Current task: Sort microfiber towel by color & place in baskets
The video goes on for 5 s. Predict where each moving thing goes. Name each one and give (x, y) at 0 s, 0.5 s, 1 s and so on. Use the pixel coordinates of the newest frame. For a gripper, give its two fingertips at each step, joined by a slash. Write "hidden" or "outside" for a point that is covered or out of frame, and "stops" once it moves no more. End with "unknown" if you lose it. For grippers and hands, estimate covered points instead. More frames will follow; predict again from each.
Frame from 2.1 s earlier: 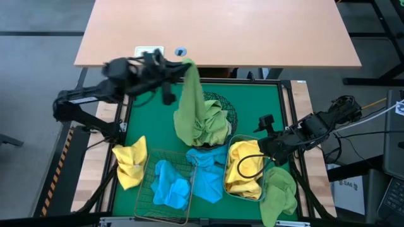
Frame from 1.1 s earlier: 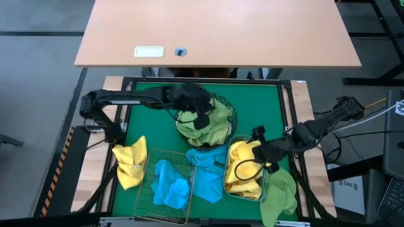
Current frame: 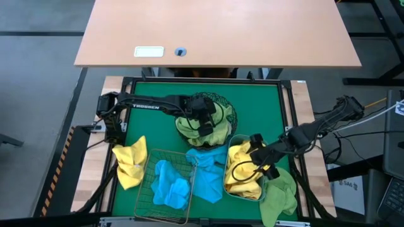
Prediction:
robot's left gripper: (211, 116)/(211, 117) (210, 113)/(211, 116) (210, 115)/(211, 119) (210, 119)/(212, 124) (214, 123)/(215, 127) (217, 127)/(218, 132) (217, 130)/(217, 135) (217, 134)/(217, 139) (216, 136)/(216, 141) (199, 136)/(199, 141) (183, 130)/(184, 135)
robot's right gripper: (253, 171)/(246, 154) (270, 183)/(262, 166) (276, 189)/(271, 171) (283, 207)/(277, 187) (282, 221)/(278, 201) (277, 211)/(276, 192) (275, 203)/(276, 186) (270, 213)/(270, 195) (268, 213)/(269, 196) (268, 205)/(268, 201) (271, 206)/(271, 205)

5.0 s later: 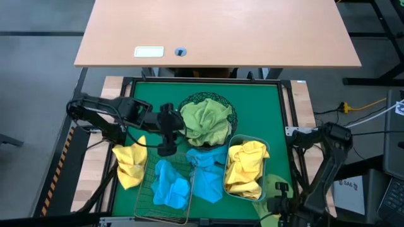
green microfiber towel: (273, 201) (271, 205) (260, 182) (246, 152) (226, 121) (215, 118) (212, 120) stops
robot's left gripper: (183, 130)/(184, 135) (164, 132)/(165, 136) (156, 135)/(157, 138) (163, 136)/(164, 140) (166, 136)/(167, 140) (167, 135)/(168, 139) (167, 135)/(168, 139) (167, 135)/(168, 139) (167, 135)/(168, 139) (168, 136)/(169, 139) (191, 140)/(191, 144)
robot's right gripper: (271, 206)/(271, 205) (276, 201)/(276, 200) (268, 182)/(267, 181) (254, 146)/(254, 144) (233, 108)/(233, 107) (209, 107)/(209, 106) (207, 117)/(207, 116) (205, 116)/(205, 115) (205, 115)/(207, 108) (211, 110)/(214, 103) (227, 105)/(229, 98)

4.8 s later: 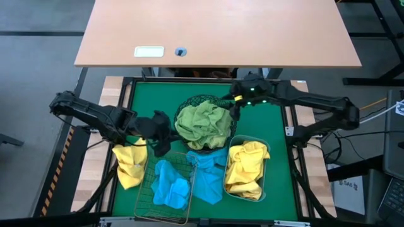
robot's left gripper: (178, 135)/(179, 139) (209, 154)/(208, 159) (213, 172)/(212, 177) (181, 166)/(181, 170) (139, 163)/(141, 167) (126, 161)/(129, 165) (126, 161)/(130, 167) (129, 161)/(133, 167) (127, 166)/(128, 167) (133, 168)/(133, 168) (139, 162)/(139, 162)
robot's right gripper: (219, 106)/(221, 99) (234, 106)/(236, 98) (237, 110)/(239, 102) (237, 114)/(238, 107) stops

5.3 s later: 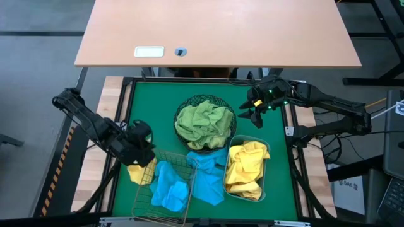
robot's left gripper: (154, 148)/(154, 148) (153, 144)/(153, 144) (135, 143)/(140, 147) (134, 152)/(137, 155) (136, 154)/(140, 157) (137, 154)/(140, 158) (136, 156)/(139, 159) (137, 156)/(139, 161) (138, 153)/(139, 158) (136, 152)/(136, 157) (131, 155)/(130, 160)

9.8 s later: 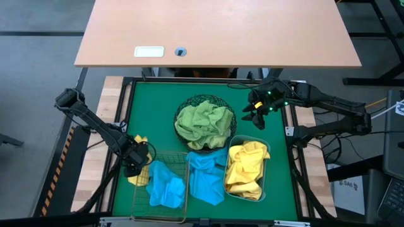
yellow microfiber towel: (139, 161) (138, 154) (146, 146) (164, 137) (183, 128) (189, 129) (192, 132) (194, 134) (194, 133) (196, 134) (198, 134)
robot's left gripper: (132, 161)/(132, 161) (129, 155)/(129, 155) (148, 127)/(148, 127) (163, 102)/(163, 102) (189, 99)/(189, 99) (207, 107)/(207, 107) (207, 121)/(207, 121) (205, 127)/(205, 127) (208, 128)/(208, 128) (210, 123)/(210, 123) (210, 118)/(210, 118)
robot's right gripper: (242, 119)/(243, 112) (242, 119)/(243, 112) (240, 118)/(241, 111) (225, 105)/(225, 97) (206, 118)/(205, 109) (202, 127)/(200, 117) (205, 131)/(203, 122) (211, 129)/(208, 119) (206, 131)/(202, 120) (204, 135)/(202, 130) (216, 126)/(216, 125)

